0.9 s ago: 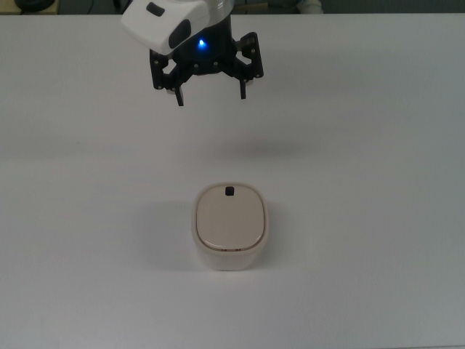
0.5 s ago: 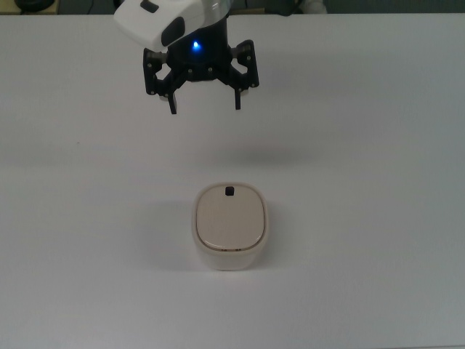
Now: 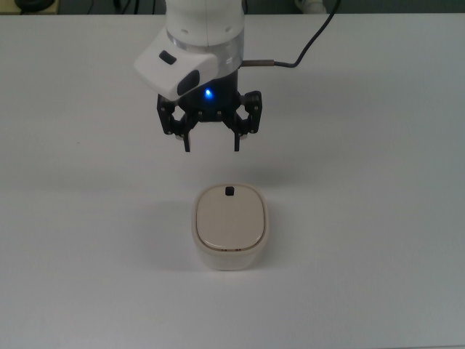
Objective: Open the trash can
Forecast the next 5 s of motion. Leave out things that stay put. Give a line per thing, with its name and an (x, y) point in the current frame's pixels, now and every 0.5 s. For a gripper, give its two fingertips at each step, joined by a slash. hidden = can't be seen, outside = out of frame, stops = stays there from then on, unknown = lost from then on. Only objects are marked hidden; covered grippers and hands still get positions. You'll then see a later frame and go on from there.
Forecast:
beige trash can lid: (230, 217) (230, 217) (230, 217) (230, 217) (231, 219) (231, 224) (232, 230) stops
gripper: (187, 148)/(235, 148) (214, 163)/(230, 163) (224, 180)/(225, 180) (225, 190)/(225, 190) (227, 198)/(227, 198) (226, 195)/(227, 195) (191, 124)/(205, 125) (151, 79)/(197, 83) (115, 49)/(176, 55) (103, 45)/(164, 51) (103, 45)/(164, 51)

